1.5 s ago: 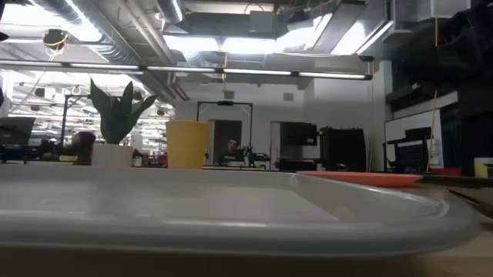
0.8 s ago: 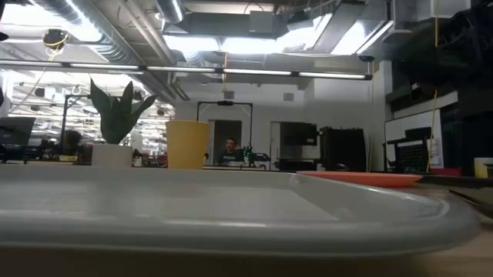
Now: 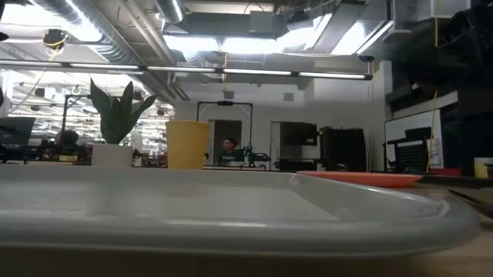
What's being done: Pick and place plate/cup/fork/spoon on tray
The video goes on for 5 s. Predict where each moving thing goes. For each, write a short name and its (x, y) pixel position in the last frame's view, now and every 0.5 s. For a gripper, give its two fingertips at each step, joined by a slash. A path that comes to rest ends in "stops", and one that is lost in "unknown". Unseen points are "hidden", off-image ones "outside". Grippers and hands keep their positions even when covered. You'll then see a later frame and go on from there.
robot's left gripper: outside outside outside outside (113, 12)/(109, 9) (117, 45)/(114, 43) (117, 43)/(114, 41) (118, 44)/(115, 42) (126, 51)/(125, 49) stops
robot's right gripper: (407, 58)/(396, 66) (406, 57)/(396, 66) (406, 55)/(396, 65) (406, 56)/(396, 65) (406, 57)/(396, 66) (406, 58)/(396, 67) (406, 57)/(396, 66) (415, 2)/(402, 16) outside (381, 89)/(378, 92) (377, 134)/(375, 137)

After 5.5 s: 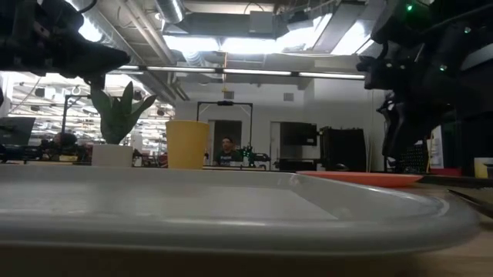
coral plastic plate: (360, 178) (360, 178) (360, 178) (360, 178) (358, 179) (342, 157) (306, 114) (243, 102) (180, 91) (128, 81) (119, 79)
robot's right gripper: (389, 157)/(383, 157) (391, 162)/(381, 160) (376, 177)/(369, 171) (381, 182)/(376, 176) (379, 190)/(376, 184) (352, 154)/(352, 154) (351, 65)/(351, 65) (319, 20)/(319, 20) (221, 80)/(220, 80) (223, 81)/(221, 80) (228, 84)/(226, 83)

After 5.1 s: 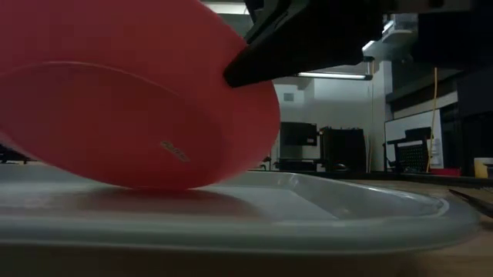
coral plastic plate: (117, 78) (101, 70) (92, 65) (95, 64) (100, 68) (98, 76) (93, 98) (92, 135) (94, 184) (96, 187) (97, 188)
robot's right gripper: (227, 80)/(225, 79) (196, 47)/(194, 48) (179, 38)/(178, 39) (174, 34)/(173, 35) (170, 36)/(170, 37) (166, 27)/(166, 28) outside/(157, 11) outside outside (286, 31)/(290, 52) (387, 55)/(384, 79)

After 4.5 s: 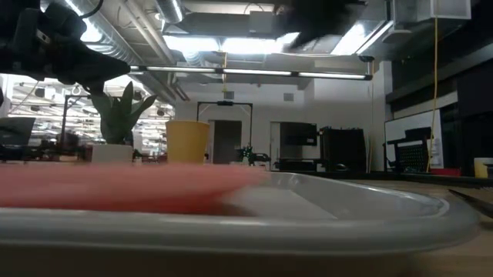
coral plastic plate: (96, 187) (97, 188) (98, 189) (99, 189) (99, 189) (99, 189) (90, 189) (76, 188) (62, 188) stops
robot's right gripper: (286, 31)/(290, 52) (387, 55)/(384, 79) (318, 148)/(311, 158) (169, 34)/(175, 59) (234, 104)/(236, 109) (311, 174)/(297, 168) (287, 197)/(277, 190) (221, 181)/(229, 177) (305, 125)/(306, 125) (454, 117)/(454, 103) outside

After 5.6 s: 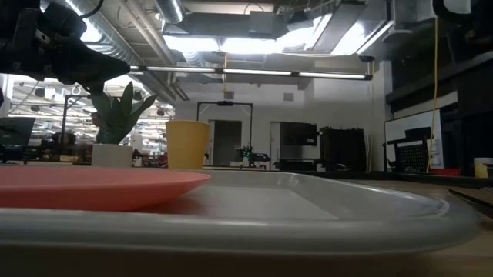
orange-handled utensil: hidden hidden hidden hidden hidden hidden (413, 90) (353, 153) (305, 203) stops
robot's right gripper: outside outside outside outside outside outside (301, 68)/(308, 74) (281, 158)/(290, 163) (295, 169)/(317, 179) (454, 92)/(467, 110) outside

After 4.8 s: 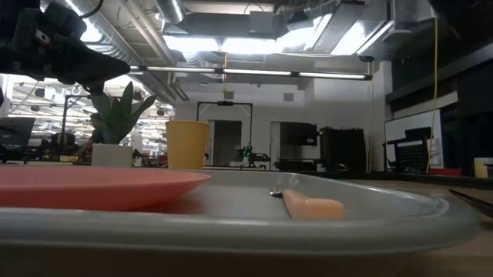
metal spoon: (479, 205) (479, 205) (479, 205) (480, 204) (385, 51) (263, 171) (250, 183) (237, 195) stops
robot's right gripper: outside outside outside outside (412, 55)/(413, 56) (255, 153)/(255, 153) (230, 183)/(239, 187) (232, 184)/(243, 187) (186, 109)/(193, 112) (173, 88)/(176, 88) (180, 105)/(182, 105)

